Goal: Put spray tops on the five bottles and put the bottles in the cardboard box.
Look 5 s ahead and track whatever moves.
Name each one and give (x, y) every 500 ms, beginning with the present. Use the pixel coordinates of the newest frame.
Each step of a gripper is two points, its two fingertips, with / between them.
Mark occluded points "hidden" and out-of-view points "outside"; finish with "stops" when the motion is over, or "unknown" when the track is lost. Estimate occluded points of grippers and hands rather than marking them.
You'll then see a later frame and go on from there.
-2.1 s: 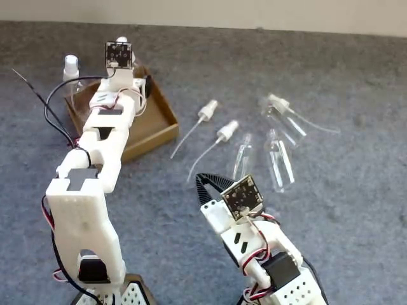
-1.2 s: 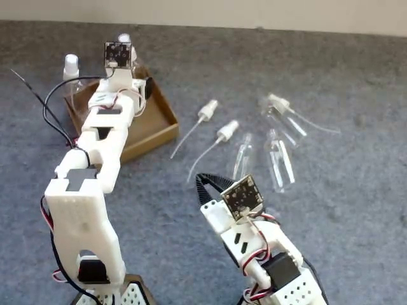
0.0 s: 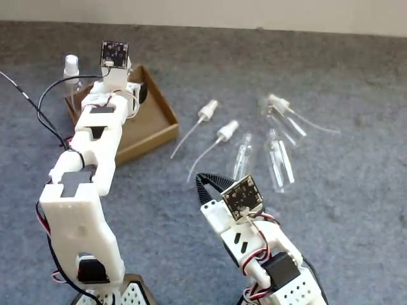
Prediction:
clear plastic bottle: (240, 167) (240, 167) (240, 167) (240, 167) (240, 167) (240, 167) (240, 167) (232, 165) (231, 156) (241, 137) (232, 139)
left gripper: (115, 81)/(139, 83) (115, 82)/(148, 86) (111, 78)/(156, 85) (105, 89)/(155, 96) (144, 110)/(187, 121) (183, 131)/(219, 146) (223, 152)/(251, 170) (222, 152)/(244, 167) (227, 144)/(246, 157) (238, 124)/(260, 137) (234, 115)/(264, 133)
right gripper: (197, 175)/(200, 174) (197, 175)/(200, 174) (197, 175)/(200, 174) (211, 163)/(215, 162) (240, 161)/(244, 160) (269, 158)/(273, 158) (298, 156)/(302, 156) (297, 157)/(301, 157) (297, 158)/(301, 158) (297, 158)/(301, 158) (277, 157)/(281, 156)

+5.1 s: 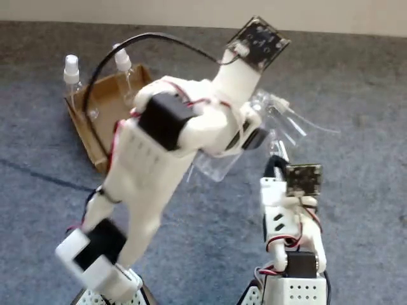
clear plastic bottle: (230, 140) (205, 169) (187, 188) (178, 189) (169, 183) (158, 175) (150, 168) (148, 163) (148, 163) (148, 164) (156, 168)
white spray top with tube: (218, 141) (218, 141) (218, 141) (218, 141) (218, 141) (218, 141) (217, 140) (213, 139) (213, 144) (225, 154) (247, 141)
left gripper: (232, 114)/(265, 133) (206, 143)/(241, 163) (185, 162)/(221, 184) (172, 164)/(210, 185) (160, 160)/(199, 177) (146, 155)/(186, 168) (136, 151)/(177, 159) (132, 147)/(174, 153) (132, 147)/(174, 153) (133, 148)/(175, 153) (141, 151)/(183, 158)
right gripper: (272, 156)/(276, 156) (263, 161)/(267, 160) (264, 156)/(268, 155) (267, 148)/(271, 147) (257, 141)/(267, 140) (240, 134)/(260, 133) (228, 128)/(253, 129) (222, 124)/(245, 131) (217, 126)/(236, 133) (223, 133)/(237, 136) (239, 121)/(253, 121)

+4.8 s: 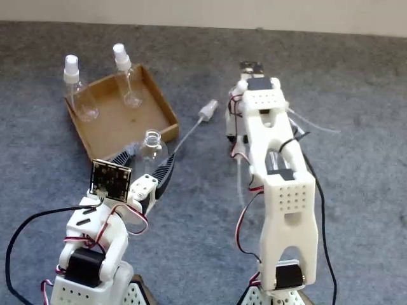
clear plastic bottle: (149, 164) (166, 174) (184, 181) (202, 188) (217, 202) (229, 214) stops
white spray top with tube: (240, 157) (257, 118) (270, 116) (283, 114) (287, 130) (288, 144) (281, 146) (273, 151) (269, 154) stops
left gripper: (133, 148)/(176, 153) (153, 156)/(194, 166) (172, 162)/(213, 176) (191, 167)/(232, 186) (207, 182)/(247, 206) (220, 193)/(258, 222) stops
right gripper: (232, 139)/(246, 140) (251, 93)/(264, 94) (263, 87)/(281, 86) (276, 81)/(298, 79) (283, 104)/(304, 102) (289, 122)/(310, 121) (291, 124)/(313, 125) (283, 129)/(305, 129) (277, 131)/(298, 131) stops

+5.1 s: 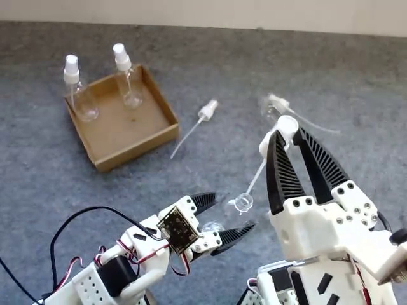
clear plastic bottle: (226, 216) (227, 213) (229, 209) (225, 202) (225, 202) (223, 201) (215, 196) (214, 194) (206, 182) (186, 161) (175, 148)
white spray top with tube: (269, 152) (262, 155) (256, 157) (235, 173) (232, 185) (233, 183) (227, 179) (226, 176) (215, 161) (188, 142) (173, 131)
left gripper: (219, 196)/(256, 224) (218, 193)/(256, 220) (217, 189)/(257, 216) (213, 184)/(251, 217) (213, 184)/(248, 217) (212, 183)/(246, 215) (206, 177)/(240, 206) (205, 176)/(239, 205) (192, 165)/(231, 187) (166, 145)/(211, 155) (152, 134)/(201, 140)
right gripper: (276, 131)/(297, 130) (266, 132)/(286, 131) (256, 133)/(275, 132) (233, 158)/(250, 153) (228, 173)/(244, 168) (230, 177)/(248, 170) (230, 177)/(247, 169) (230, 178)/(246, 169) (230, 180)/(245, 169) (224, 177)/(235, 171) (205, 180)/(209, 178)

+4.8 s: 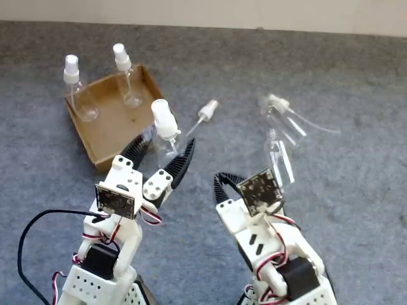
clear plastic bottle: (170, 147) (183, 149) (201, 163) (192, 157) (150, 135) (148, 124) (145, 112) (146, 104) (151, 102) (152, 103) (153, 104)
white spray top with tube: (169, 129) (181, 134) (200, 154) (189, 150) (142, 129) (141, 113) (141, 97) (143, 86) (149, 82) (150, 83) (151, 85)
left gripper: (147, 133)/(195, 138) (160, 137)/(211, 144) (181, 148)/(228, 163) (172, 145)/(219, 157) (124, 128)/(176, 128) (125, 114)/(171, 115) (126, 99)/(165, 102) (130, 90)/(164, 93) (137, 88)/(168, 91) (138, 90)/(170, 93) (139, 91)/(172, 95)
right gripper: (216, 175)/(219, 173) (190, 189)/(193, 186) (195, 189)/(199, 186) (206, 191)/(210, 188) (209, 191)/(213, 189) (208, 185)/(212, 183) (207, 180)/(211, 177) (206, 176)/(210, 174) stops

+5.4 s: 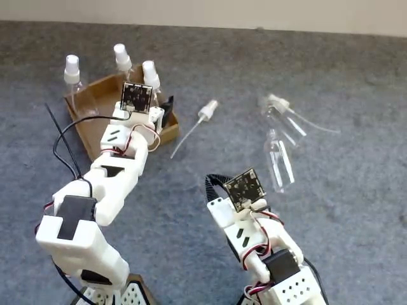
white spray top with tube: (152, 86) (148, 87) (143, 87) stops
clear plastic bottle: (279, 162) (279, 162) (279, 162) (279, 162) (279, 162) (279, 162) (279, 162) (278, 162) (275, 164) (272, 165) (270, 166)
left gripper: (139, 92)/(173, 96) (137, 92)/(171, 96) (134, 93)/(168, 97) (131, 97)/(166, 104) (122, 104)/(160, 111) (113, 111)/(154, 119) (141, 124)/(187, 139) (177, 136)/(224, 157) (207, 141)/(247, 160) (238, 147)/(269, 163) (262, 151)/(287, 165)
right gripper: (206, 176)/(210, 174) (206, 176)/(210, 174) (206, 176)/(210, 174) (213, 172)/(217, 171) (231, 163)/(235, 162) (249, 154)/(253, 153) (298, 177)/(302, 177) (343, 202)/(348, 203) outside outside outside

